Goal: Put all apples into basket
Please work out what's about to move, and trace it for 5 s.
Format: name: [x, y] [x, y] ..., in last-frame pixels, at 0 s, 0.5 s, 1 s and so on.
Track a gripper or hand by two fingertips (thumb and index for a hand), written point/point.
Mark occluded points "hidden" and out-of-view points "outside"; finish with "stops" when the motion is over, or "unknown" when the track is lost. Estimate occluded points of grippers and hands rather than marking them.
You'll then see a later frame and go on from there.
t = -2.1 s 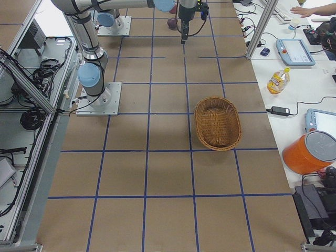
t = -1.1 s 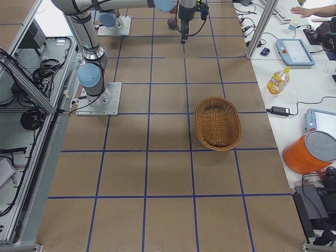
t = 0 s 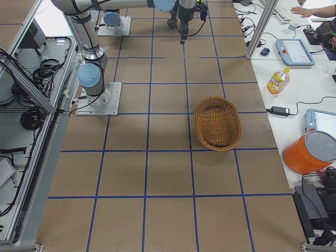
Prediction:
dark purple apple: [172, 24] [174, 23] [176, 24] [181, 37] [186, 50] [187, 53] stops
robot's left gripper: [175, 17]/[173, 23] [175, 20]/[173, 26] [180, 20]/[180, 26] [185, 32]/[187, 37] [188, 48]/[191, 53] [189, 44]/[192, 49] [189, 23]/[192, 28] outside/[186, 6] outside [178, 0]/[176, 6] [175, 5]/[173, 11]
robot's right gripper: [182, 33]/[182, 44] [181, 33]/[182, 44] [180, 34]/[181, 45] [181, 34]/[181, 45] [181, 34]/[181, 46] [182, 37]/[182, 48] [186, 39]/[187, 50] [192, 38]/[192, 48] [190, 39]/[192, 49] [189, 44]/[191, 53] [189, 47]/[190, 56]

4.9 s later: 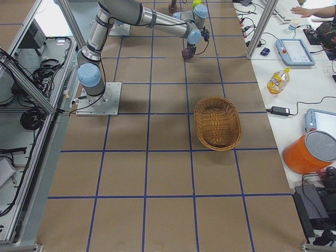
dark purple apple: [187, 53] [187, 53] [193, 54] [198, 55] [205, 81] [211, 108] [216, 129] [217, 130] stops
red apple: [173, 8] [174, 6] hidden hidden hidden hidden [184, 54] hidden hidden hidden [184, 54]
robot's left gripper: [175, 5]/[173, 10] [176, 5]/[174, 10] [181, 9]/[180, 14] [184, 26]/[186, 31] [186, 45]/[188, 50] [184, 49]/[186, 55] [192, 37]/[195, 43] [194, 16]/[195, 22] outside/[195, 3] outside outside
robot's right gripper: [189, 47]/[190, 56] [187, 49]/[189, 58] [188, 48]/[190, 56] [199, 51]/[200, 60] [211, 79]/[213, 89] [214, 108]/[218, 119] [217, 125]/[221, 136] [218, 127]/[222, 139] [215, 109]/[219, 122] [209, 64]/[210, 76] [199, 45]/[199, 56]

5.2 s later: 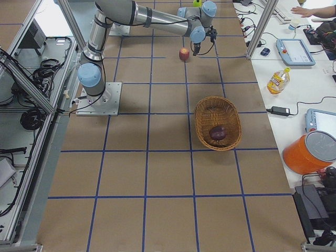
red apple: [184, 54] [184, 54] [184, 54] [186, 54] [195, 52] [204, 60] [213, 88] [213, 102] [213, 116] [213, 120] [213, 124]
green apple: [197, 5] [197, 4] [198, 4] [198, 3] hidden hidden hidden hidden [183, 55] stops
robot's left gripper: outside/[198, 1] [200, 1]/[197, 7] [201, 2]/[198, 7] [200, 3]/[198, 8] [197, 14]/[197, 20] [192, 33]/[193, 40] [184, 47]/[184, 54] [185, 49]/[185, 57] [189, 40]/[189, 47] [188, 20]/[188, 27] [181, 2]/[181, 8]
robot's right gripper: [195, 45]/[194, 55] [189, 46]/[188, 56] [186, 47]/[184, 56] [184, 49]/[183, 57] [191, 45]/[189, 53] [207, 53]/[205, 62] [213, 83]/[214, 92] [211, 101]/[213, 111] [213, 110]/[214, 121] [213, 114]/[214, 125] [212, 117]/[213, 129]

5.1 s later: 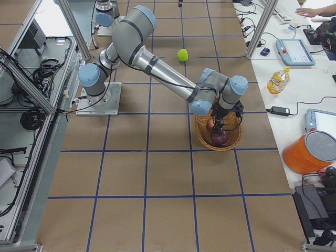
green apple: [183, 55] [183, 55] [183, 55] [183, 55] [183, 55] [183, 55] [183, 55] [183, 55] [191, 55] [201, 55] [208, 63]
robot's left gripper: outside/[180, 6] outside outside stops
robot's right gripper: [212, 117]/[214, 129] [213, 105]/[214, 118] [209, 69]/[209, 81] [199, 47]/[199, 58] [189, 45]/[190, 55] [185, 46]/[186, 56] [183, 48]/[183, 57] [183, 50]/[183, 59] [185, 50]/[185, 58] [199, 45]/[198, 54] [212, 60]/[211, 69]

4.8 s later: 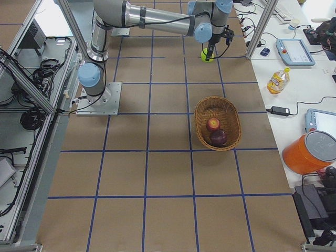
green apple: [207, 55] [210, 75] [212, 95] [213, 106] [212, 108] stops
human hand: outside outside [309, 12]/[303, 10] [309, 10]/[302, 11] [308, 11]/[300, 13] [308, 15]/[299, 14] [307, 16]/[301, 14] [307, 18]/[303, 13] [309, 20]/[305, 16] [311, 22]/[308, 18] [319, 19]/[314, 17]
robot's right gripper: [209, 51]/[207, 60] [214, 77]/[214, 87] [215, 97]/[217, 108] [214, 102]/[215, 112] [213, 103]/[214, 114] [214, 102]/[215, 114] [214, 85]/[215, 98] [203, 52]/[203, 64] [190, 35]/[191, 46] [181, 35]/[183, 46] [179, 36]/[181, 47]

